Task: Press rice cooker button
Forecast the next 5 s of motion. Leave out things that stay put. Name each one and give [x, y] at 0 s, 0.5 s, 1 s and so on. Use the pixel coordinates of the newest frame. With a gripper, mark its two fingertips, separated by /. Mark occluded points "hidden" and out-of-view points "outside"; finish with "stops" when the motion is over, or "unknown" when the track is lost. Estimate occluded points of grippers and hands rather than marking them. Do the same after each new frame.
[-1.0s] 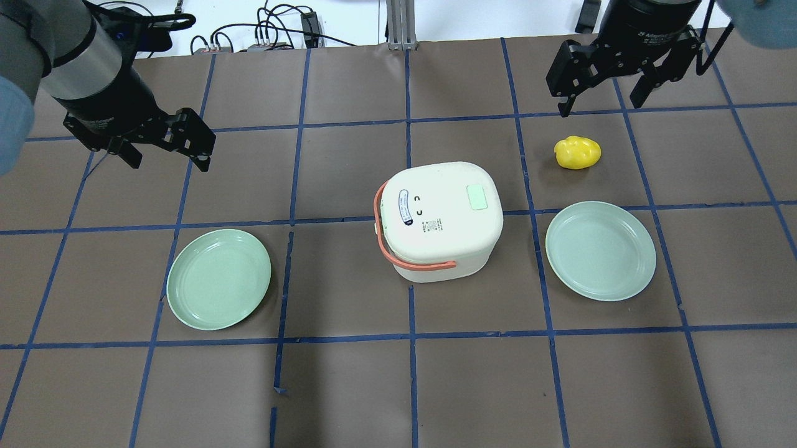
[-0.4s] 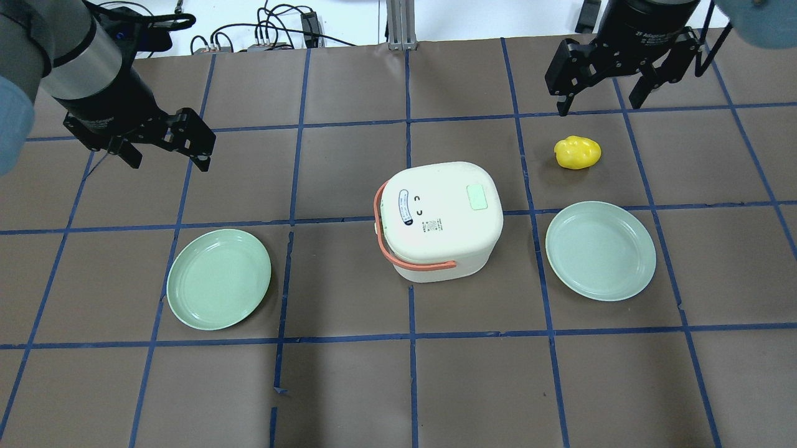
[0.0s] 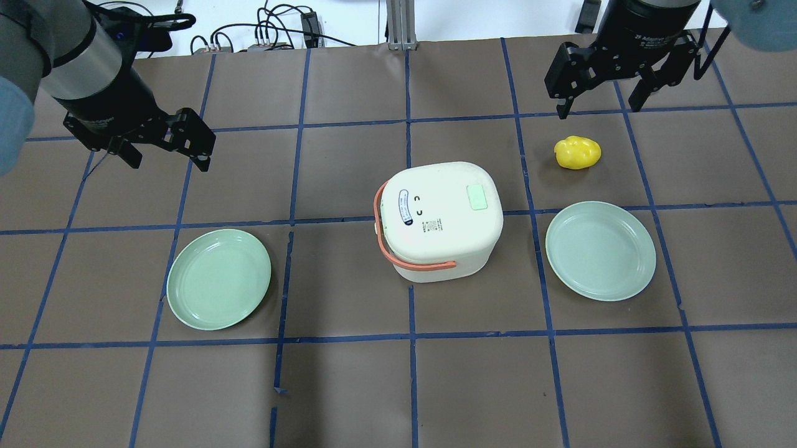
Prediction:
robot's right gripper: [563, 113]/[630, 106] [563, 113]/[630, 107] [564, 113]/[631, 106] [563, 113]/[628, 107] [562, 128]/[579, 127] [510, 155]/[510, 155] [495, 173]/[496, 173] [480, 179]/[480, 179] [478, 181]/[478, 181] [479, 188]/[479, 188] [480, 194]/[481, 194]

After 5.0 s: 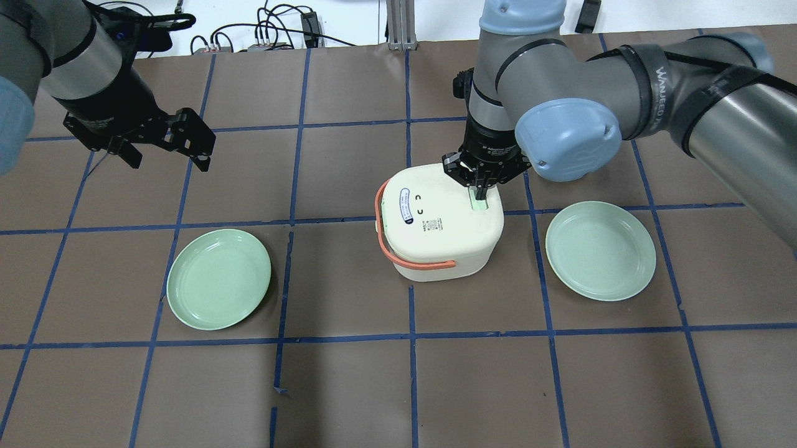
white rice cooker lid: [442, 210] [443, 209] [443, 203] [432, 194] [413, 185] [392, 183] stops
robot's right gripper: [480, 194]/[481, 194] [480, 192]/[480, 192] [473, 173]/[489, 172] [476, 144]/[528, 142] [502, 129]/[560, 127] [551, 118]/[611, 116] [557, 118]/[619, 116] [558, 118]/[619, 116] [556, 114]/[614, 113] [571, 118]/[592, 118] [556, 116]/[613, 115]

